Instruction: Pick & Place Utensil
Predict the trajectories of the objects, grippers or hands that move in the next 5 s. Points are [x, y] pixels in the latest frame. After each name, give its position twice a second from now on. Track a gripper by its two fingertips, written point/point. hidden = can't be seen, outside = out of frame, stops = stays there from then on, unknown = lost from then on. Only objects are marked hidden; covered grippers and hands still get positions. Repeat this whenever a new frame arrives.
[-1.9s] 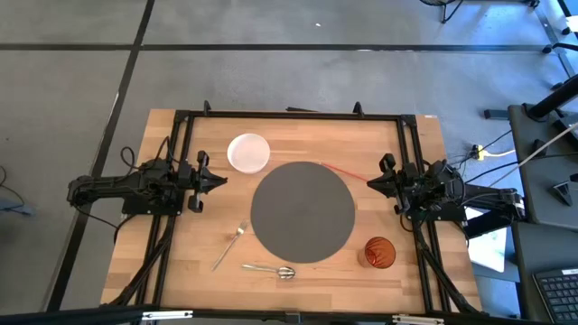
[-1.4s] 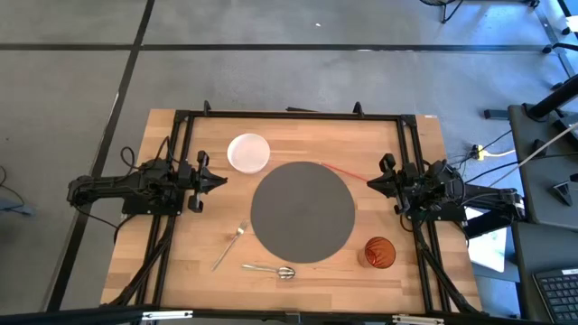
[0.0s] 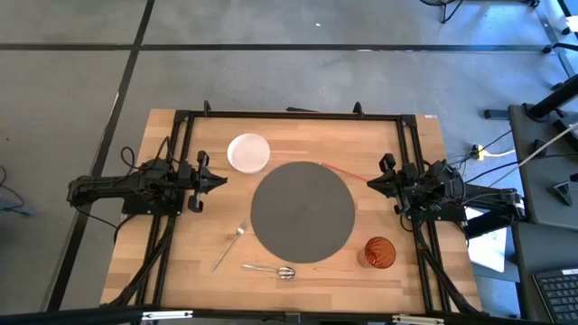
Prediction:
robot's left gripper: [227, 181]/[227, 181] [227, 181]/[227, 181] [227, 181]/[227, 181] [227, 181]/[227, 181] [227, 181]/[227, 181] [226, 179]/[226, 179] [224, 180]/[224, 180] [229, 168]/[229, 168] [233, 173]/[233, 173] [233, 173]/[233, 174] [232, 164]/[232, 164]
robot's right gripper: [368, 185]/[368, 183] [368, 185]/[368, 183] [368, 185]/[368, 183] [368, 185]/[368, 183] [368, 185]/[368, 183] [369, 184]/[368, 183] [369, 184]/[368, 183] [369, 172]/[369, 171] [373, 160]/[373, 159] [369, 172]/[369, 171] [368, 173]/[368, 172]

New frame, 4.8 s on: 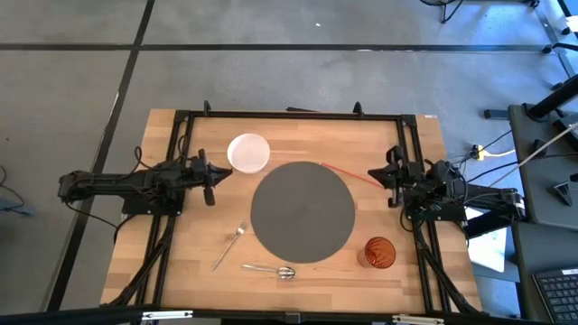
white bowl: [248, 153] [248, 153] [248, 153] [248, 153] [248, 153] [251, 155] [261, 163] [272, 171] [282, 180] [291, 190] [299, 200]
robot's left gripper: [233, 172]/[233, 172] [239, 156]/[239, 156] [263, 161]/[264, 163] [257, 161]/[262, 169] [258, 162]/[262, 169] [262, 161]/[265, 169] [261, 163]/[263, 168] [266, 178]/[266, 178] [284, 209]/[284, 209] [300, 232]/[300, 232] [300, 230]/[300, 231]

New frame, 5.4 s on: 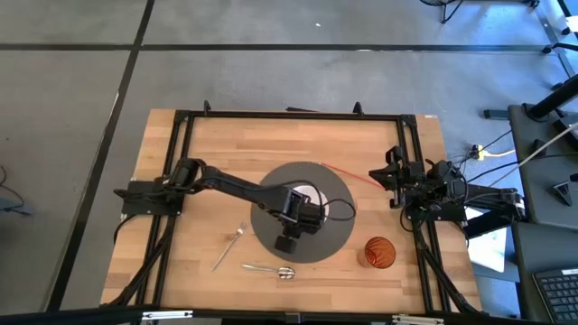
robot's left gripper: [300, 228]/[299, 233] [287, 192]/[287, 192] [250, 177]/[250, 177] [245, 182]/[245, 182] [236, 181]/[236, 181] [228, 185]/[228, 185] [234, 200]/[234, 200] [255, 239]/[255, 239] [267, 263]/[267, 266] [271, 269]/[270, 278] [270, 267]/[270, 276]
robot's right gripper: [369, 175]/[369, 173] [369, 178]/[369, 176] [369, 177]/[369, 176] [369, 177]/[369, 176] [368, 178]/[368, 177] [369, 183]/[369, 183] [369, 184]/[368, 183] [369, 184]/[369, 183] [366, 186]/[366, 186] stops

